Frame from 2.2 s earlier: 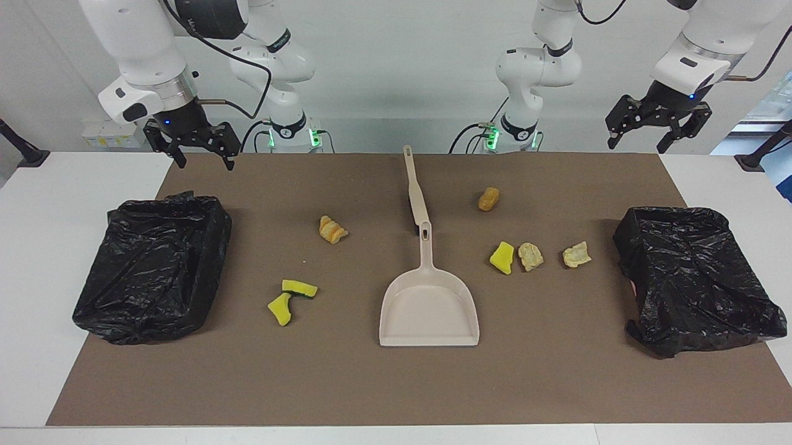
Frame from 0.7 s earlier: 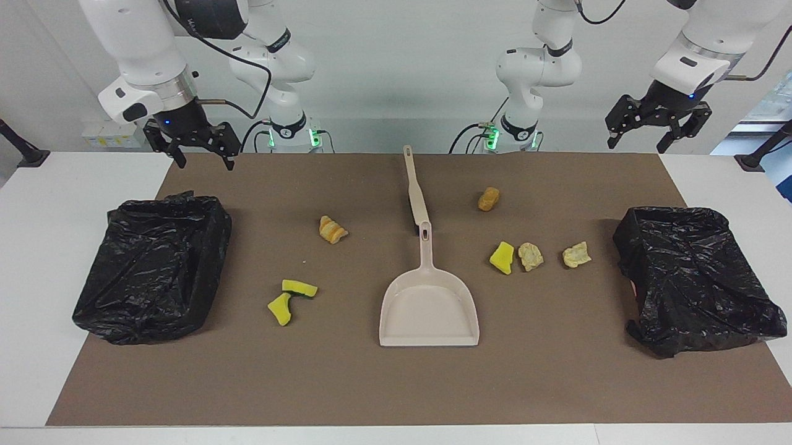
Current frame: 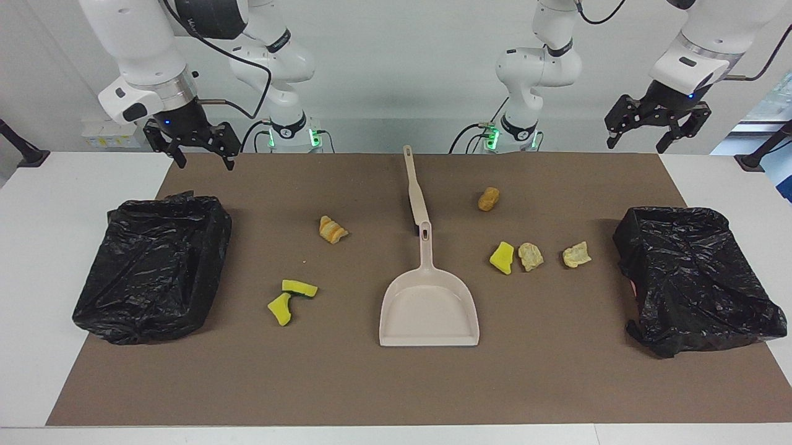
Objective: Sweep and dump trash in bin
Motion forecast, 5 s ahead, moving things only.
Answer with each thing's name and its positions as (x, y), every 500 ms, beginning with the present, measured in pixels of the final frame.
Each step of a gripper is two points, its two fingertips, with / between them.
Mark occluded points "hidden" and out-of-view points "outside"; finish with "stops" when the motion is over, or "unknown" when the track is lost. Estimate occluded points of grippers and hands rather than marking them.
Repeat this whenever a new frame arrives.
robot's left gripper: (613, 146)/(659, 150) (600, 144)/(647, 149) (545, 136)/(588, 143) (475, 138)/(513, 143) (428, 143)/(462, 146) (399, 159)/(429, 160) (398, 168)/(427, 168) (398, 168)/(426, 168) (401, 168)/(424, 169) (404, 169)/(418, 169) (410, 169)/(418, 170)

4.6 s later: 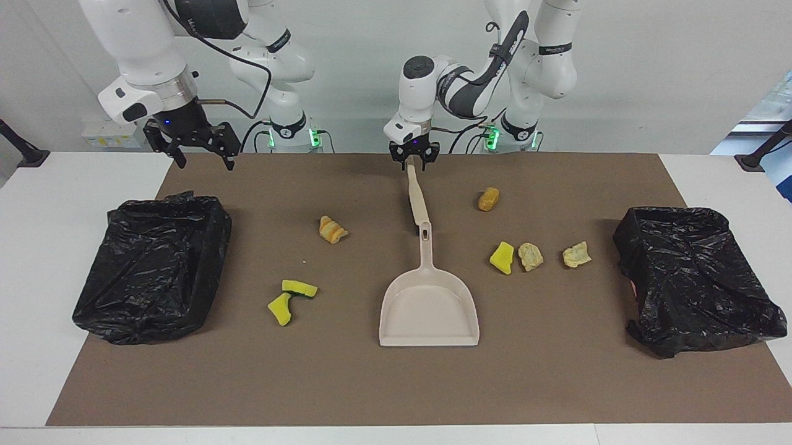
beige hand brush: (416, 192) (413, 194) (434, 191) (462, 190) (529, 206) (583, 215) (592, 218) (573, 225) (549, 224) (543, 204) (524, 182)
yellow sponge piece: (501, 257) (501, 257) (501, 257) (501, 257) (501, 257) (501, 257) (501, 257) (500, 257) (492, 253) (480, 247) (480, 247)
pale bread chunk: (530, 256) (530, 256) (530, 256) (530, 256) (530, 256) (530, 256) (530, 256) (525, 256) (515, 255) (505, 252) (505, 252)
pale bread chunk: (577, 255) (577, 255) (577, 255) (577, 255) (577, 255) (577, 255) (577, 255) (560, 257) (535, 260) (523, 260) (523, 260)
robot's left gripper: (405, 169)/(417, 169) (413, 168)/(422, 169) (439, 157)/(447, 157) (480, 163)/(489, 162) (525, 179)/(534, 175) (562, 186)/(571, 182) (567, 193)/(576, 189) (558, 194)/(567, 192) (528, 194)/(537, 194) (529, 171)/(539, 170) (498, 155)/(506, 150)
robot's right gripper: (185, 165)/(229, 167) (185, 165)/(229, 167) (185, 165)/(229, 167) (185, 165)/(229, 167) (185, 165)/(229, 167) (248, 189)/(290, 182) (328, 223)/(366, 218) (381, 229)/(415, 225) (411, 246)/(438, 243) (418, 250)/(433, 247) (417, 250)/(429, 248)

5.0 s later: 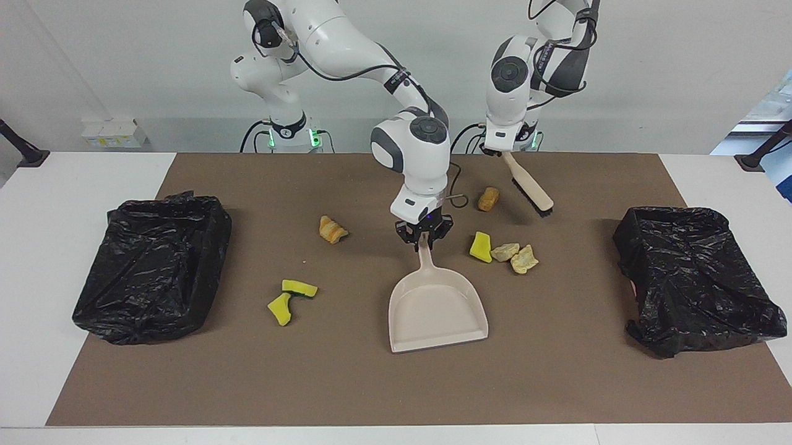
beige dustpan: (436, 299) (410, 293) (399, 277) (385, 258) (376, 255) (385, 252) (394, 249) (408, 242) stops
beige hand brush: (523, 182) (509, 166) (492, 164) (479, 174) (481, 186) (487, 196) (493, 206) (454, 215) (434, 206) (486, 225) (547, 251)
brown bread roll piece: (489, 199) (489, 199) (489, 199) (489, 199) (488, 207) (489, 217) (491, 227) (445, 236) (415, 236) stops
yellow sponge piece: (480, 247) (480, 247) (480, 247) (480, 247) (480, 247) (480, 247) (480, 247) (438, 262) (429, 261) (427, 262) (423, 265)
pale bread chunk: (505, 252) (505, 252) (505, 252) (505, 252) (505, 252) (505, 252) (505, 252) (467, 269) stops
robot's left gripper: (498, 155)/(506, 150) (477, 145)/(483, 139) (459, 155)/(462, 148) (449, 174)/(450, 166) (460, 197)/(461, 189) (465, 199)/(468, 193) (462, 198)/(468, 194) (440, 187)/(448, 187) (425, 172)/(433, 173) (479, 189)/(488, 190) (546, 220)/(556, 221)
robot's right gripper: (417, 250)/(429, 248) (378, 240)/(390, 236) (351, 237)/(360, 230) (336, 245)/(339, 234) (343, 246)/(343, 236) (351, 248)/(350, 238) (358, 245)/(356, 236) (365, 242)/(363, 232) stops

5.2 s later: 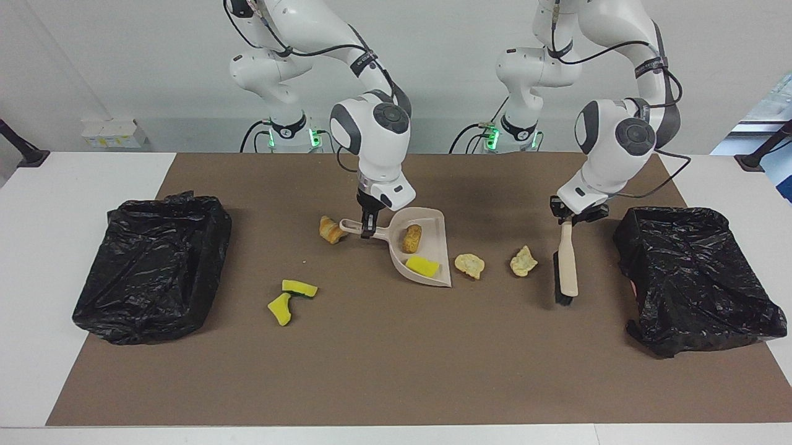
beige dustpan: (408, 244) (414, 244) (422, 244) (421, 247) (398, 254) (351, 255) (287, 255) (201, 243) (143, 236) (108, 233) (78, 229)
beige hand brush: (566, 258) (537, 257) (479, 240) (474, 229) (482, 215) (460, 189) (442, 173) stops
brown bread roll piece: (412, 239) (417, 238) (427, 235) (431, 233) (409, 238) (365, 238) (304, 236) (220, 224) (175, 224) (164, 233) (155, 241)
yellow sponge piece: (422, 266) (426, 266) (417, 252) (413, 241) (388, 247) (342, 248) (278, 249) (189, 235) (139, 230) (120, 232) (103, 232)
pale bread chunk: (469, 266) (469, 266) (446, 262) (435, 258) (413, 265) (368, 266) (305, 266) (216, 254) (164, 253) (146, 262) (130, 270)
pale bread chunk: (523, 261) (511, 259) (460, 244) (448, 241) (425, 246) (383, 247) (323, 245) (239, 234) (195, 235) (184, 247) (174, 257)
robot's left gripper: (560, 223)/(570, 224) (542, 226)/(551, 228) (487, 209)/(495, 213) (472, 195)/(481, 197) (473, 181)/(482, 180) (448, 157)/(457, 156) (431, 145)/(439, 145) stops
robot's right gripper: (365, 238)/(365, 228) (370, 235)/(371, 226) (379, 237)/(381, 228) (377, 239)/(379, 230) (354, 248)/(354, 238) (304, 246)/(306, 236) (231, 255)/(234, 243) (136, 241)/(142, 230) (46, 208)/(54, 197) (2, 200)/(12, 188) (2, 189)/(12, 177)

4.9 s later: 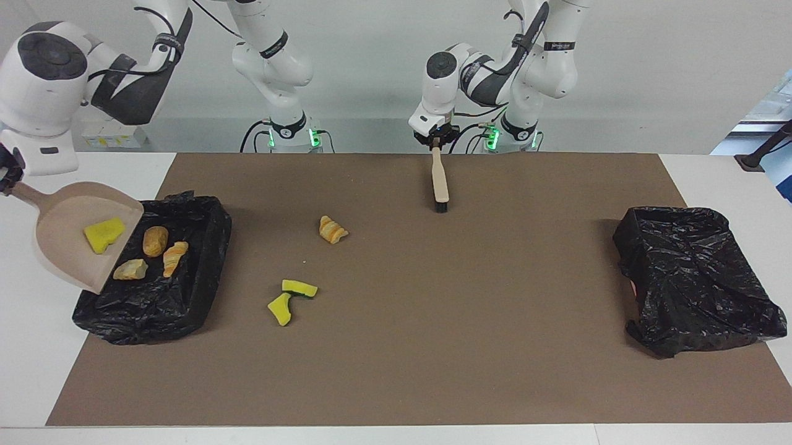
beige dustpan: (79, 231) (70, 218) (79, 213) (73, 212) (68, 211) (93, 225) (85, 220) (115, 220) (117, 216) (145, 220) (197, 229)
yellow sponge piece: (104, 234) (100, 224) (110, 220) (107, 219) (103, 219) (131, 235) (137, 243) (167, 250) (182, 241) hidden hidden
robot's left gripper: (430, 149)/(438, 149) (421, 158)/(445, 158) (447, 168)/(481, 170) (509, 167)/(549, 172) (563, 144)/(609, 151) (582, 150)/(630, 155) (593, 150)/(640, 155) (597, 149)/(644, 153) stops
robot's right gripper: (2, 192)/(12, 180) outside/(9, 160) (14, 164)/(23, 153) (15, 168)/(21, 156) (19, 172)/(24, 159) (45, 189)/(49, 176) (31, 179)/(36, 167) (56, 184)/(62, 173) (48, 172)/(56, 161) (64, 176)/(75, 166) (139, 176)/(153, 169)

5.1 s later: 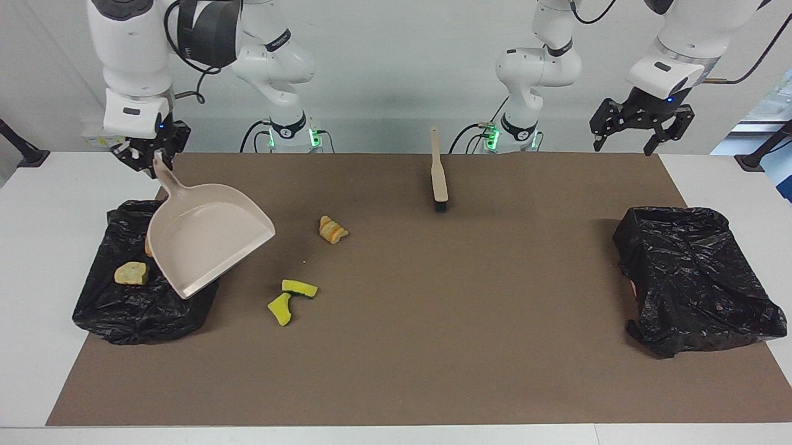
beige dustpan: (205, 231) (266, 241) (331, 260) (390, 276) (431, 289) stops
robot's left gripper: (600, 149)/(647, 152) (600, 149)/(647, 152) (600, 149)/(647, 152) (600, 149)/(647, 152) (600, 149)/(647, 152) (600, 149)/(647, 152) (598, 148)/(645, 152) (563, 147)/(610, 153) (479, 177)/(520, 184) (419, 211)/(455, 218) (408, 235)/(442, 241)
robot's right gripper: (154, 175)/(168, 169) (234, 176)/(249, 173) (321, 205)/(335, 203) (389, 221)/(402, 220) (422, 241)/(435, 240) (413, 236)/(447, 235) (410, 203)/(445, 202) (421, 170)/(453, 169) (423, 158)/(452, 158) (424, 155)/(446, 155) (429, 153)/(437, 153)

